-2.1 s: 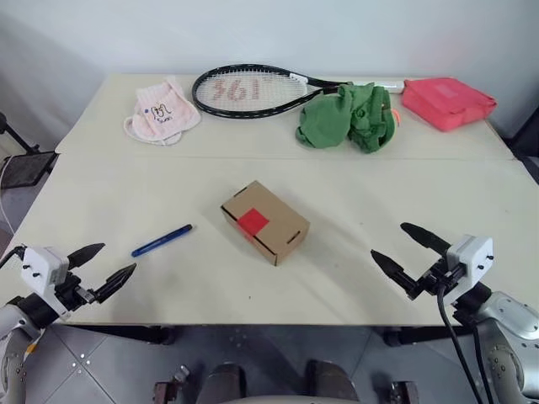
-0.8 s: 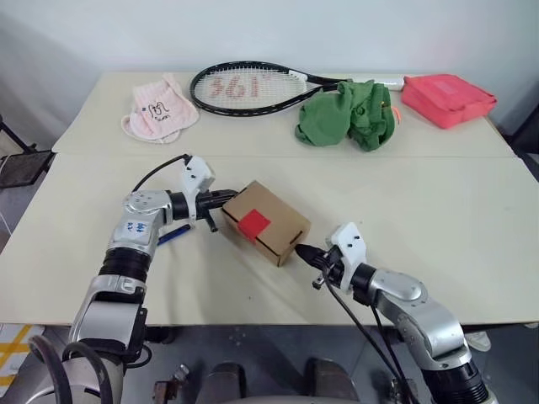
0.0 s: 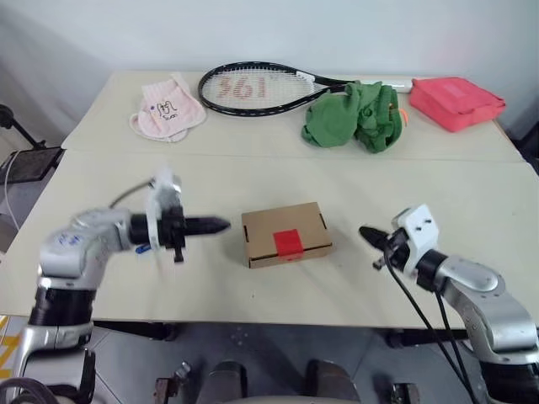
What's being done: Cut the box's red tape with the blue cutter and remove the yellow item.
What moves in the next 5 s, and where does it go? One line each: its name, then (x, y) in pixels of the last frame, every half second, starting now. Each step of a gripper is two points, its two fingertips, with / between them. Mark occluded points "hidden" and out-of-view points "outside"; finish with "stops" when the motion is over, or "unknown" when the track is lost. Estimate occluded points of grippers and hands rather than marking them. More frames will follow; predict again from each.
cardboard box with red tape: (286, 236) (283, 236) (284, 241) (290, 248) (290, 248) (296, 234) (310, 238) (312, 238) stops
left gripper: (230, 223)/(229, 226) (259, 199)/(258, 202) (259, 228)/(258, 231) (261, 257)/(260, 259) (261, 267)/(260, 269) (283, 260)/(282, 263) (289, 261)/(288, 264) (252, 255)/(253, 260) (137, 233)/(150, 251) (92, 230)/(114, 256) (133, 234)/(144, 252)
right gripper: (360, 228)/(359, 231) (307, 268)/(305, 270) (303, 244)/(302, 247) (308, 216)/(307, 220) (318, 244)/(317, 247) (323, 219)/(323, 222) (338, 228)/(337, 231) (345, 225)/(343, 234) (355, 215)/(346, 253) (330, 226)/(325, 288) (334, 225)/(326, 283)

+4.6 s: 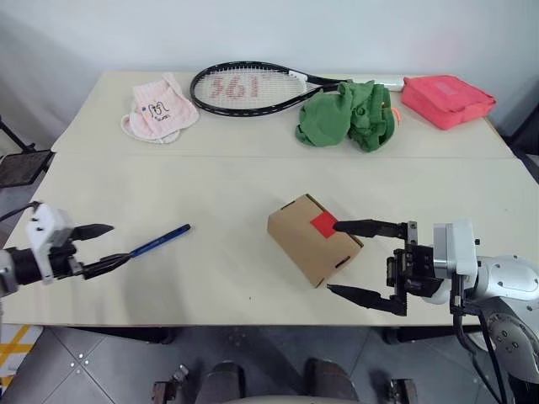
blue cutter: (162, 241) (162, 241) (170, 245) (206, 267) (276, 310) (296, 312) (302, 310) (304, 307) (305, 306) (306, 306) (309, 291)
left gripper: (115, 227)/(132, 255) (138, 236)/(147, 252) (161, 245)/(164, 254) (197, 266)/(197, 274) (266, 306)/(265, 315) (285, 308)/(285, 317) (290, 306)/(290, 314) (291, 303)/(291, 312) (293, 303)/(293, 311) (294, 302)/(294, 310) (294, 284)/(293, 292)
right gripper: (333, 226)/(326, 286) (334, 225)/(325, 282) (336, 226)/(326, 281) (341, 238)/(332, 291) (348, 289)/(342, 319) (333, 305)/(332, 312) (322, 301)/(322, 306) (317, 300)/(317, 305) (311, 300)/(311, 305) (305, 300)/(305, 305) (328, 284)/(326, 303)

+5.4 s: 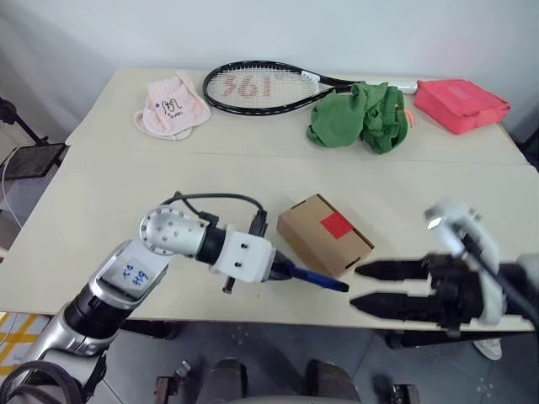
blue cutter: (312, 277) (322, 262) (330, 257) (332, 257) (333, 257) (334, 257) (355, 252) (408, 238) (442, 226) (395, 217) (367, 213)
left gripper: (294, 265)/(291, 275) (306, 251)/(303, 260) (314, 246)/(311, 254) (316, 247)/(312, 255) (317, 247)/(313, 255) (298, 232)/(292, 264) (252, 216)/(248, 266) (286, 220)/(284, 244) (313, 222)/(312, 225) stops
right gripper: (355, 269)/(349, 301) (347, 247)/(335, 268) (330, 247)/(315, 260) (322, 248)/(313, 257) (315, 248)/(312, 254) (322, 248)/(319, 255) (347, 241)/(344, 248) (402, 230)/(398, 238) (437, 220)/(433, 228) (389, 211)/(385, 219) (359, 208)/(356, 214)

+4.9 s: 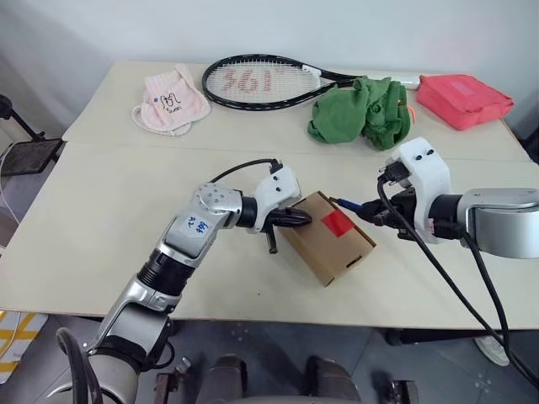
blue cutter: (367, 212) (365, 219) (371, 225) (374, 240) (376, 249) (380, 238) (381, 243) (382, 247) (371, 242) (335, 245) (321, 243)
left gripper: (312, 217)/(311, 221) (314, 221)/(313, 225) (314, 223)/(313, 226) (317, 225)/(316, 228) (318, 226)/(317, 229) (319, 227)/(319, 231) (324, 231)/(323, 234) (327, 233)/(326, 237) (319, 228)/(318, 231) (311, 204)/(302, 232) (320, 215)/(308, 239)
right gripper: (360, 206)/(356, 213) (357, 213)/(355, 220) (365, 220)/(362, 226) (369, 234)/(367, 240) (373, 242)/(370, 249) (376, 231)/(374, 237) (377, 236)/(375, 242) (376, 240)/(375, 246) (365, 234)/(363, 241) (330, 236)/(328, 242) (316, 234)/(315, 240)

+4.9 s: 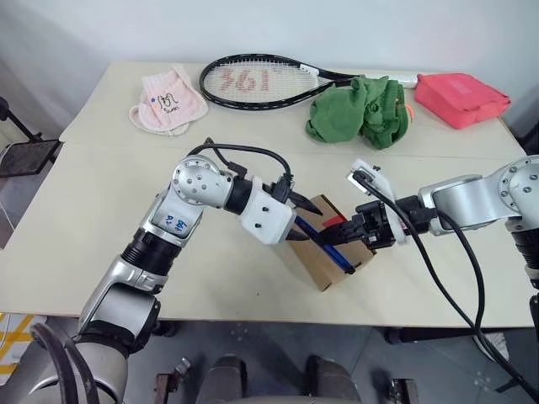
blue cutter: (322, 242) (319, 243) (318, 243) (320, 243) (315, 228) (319, 214) (319, 214) (316, 215) (318, 217) stops
left gripper: (323, 214)/(311, 238) (307, 218)/(296, 240) (304, 224)/(298, 234) (305, 227)/(300, 234) (297, 214)/(294, 223) (300, 203)/(298, 212) (299, 205)/(297, 213) (298, 205)/(295, 214) (301, 206)/(298, 214) stops
right gripper: (317, 234)/(316, 240) (313, 235)/(312, 241) (311, 235)/(310, 241) (307, 228)/(306, 234) (324, 226)/(322, 232) (306, 211)/(304, 217) (300, 206)/(302, 212) (316, 220)/(313, 225) (315, 227)/(309, 232) (309, 223)/(304, 228) (313, 212)/(311, 217)

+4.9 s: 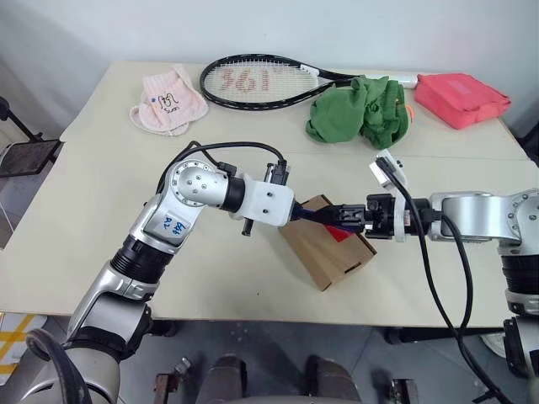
blue cutter: (321, 218) (322, 218) (323, 218) (330, 219) (361, 221) (380, 221) (377, 220) (374, 219) (371, 217) stops
left gripper: (302, 206)/(300, 215) (303, 206)/(301, 216) (304, 206)/(302, 217) (310, 201)/(307, 220) (314, 208)/(312, 218) (316, 217)/(315, 221) (318, 220)/(318, 223) (321, 223)/(320, 226) stops
right gripper: (313, 211)/(312, 217) (311, 213)/(310, 219) (309, 214)/(308, 220) (316, 216)/(314, 222) (351, 220)/(349, 226) (372, 221)/(370, 227) (369, 220)/(366, 226) (365, 218)/(363, 225) (362, 217)/(359, 223) stops

